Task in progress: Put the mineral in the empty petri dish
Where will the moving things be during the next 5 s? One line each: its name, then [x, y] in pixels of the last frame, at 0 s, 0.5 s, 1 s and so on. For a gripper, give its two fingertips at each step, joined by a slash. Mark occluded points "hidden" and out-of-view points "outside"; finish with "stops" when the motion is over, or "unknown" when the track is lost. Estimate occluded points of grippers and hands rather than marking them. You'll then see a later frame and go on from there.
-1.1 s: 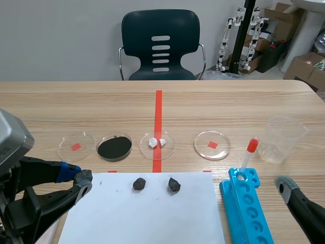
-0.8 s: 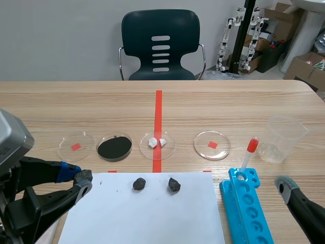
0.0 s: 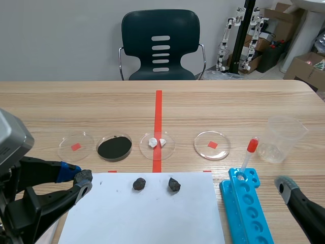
dark gray mineral rock: [83, 177] [83, 177] [81, 167] [84, 148] [86, 129] hidden hidden hidden hidden hidden hidden
robot's left gripper: [77, 173]/[83, 180] [77, 173]/[83, 180] [75, 165]/[81, 171] [89, 153]/[95, 156] [89, 128]/[95, 128] [84, 128]/[89, 128] [81, 140]/[86, 140] [71, 139]/[76, 139] stops

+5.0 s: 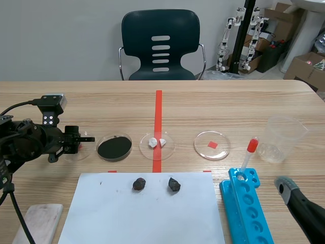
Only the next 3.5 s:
robot's left gripper: [70, 140]/[77, 139] [66, 141]/[80, 140] [63, 136]/[80, 136] [55, 133]/[91, 132] [53, 132]/[89, 132] stops

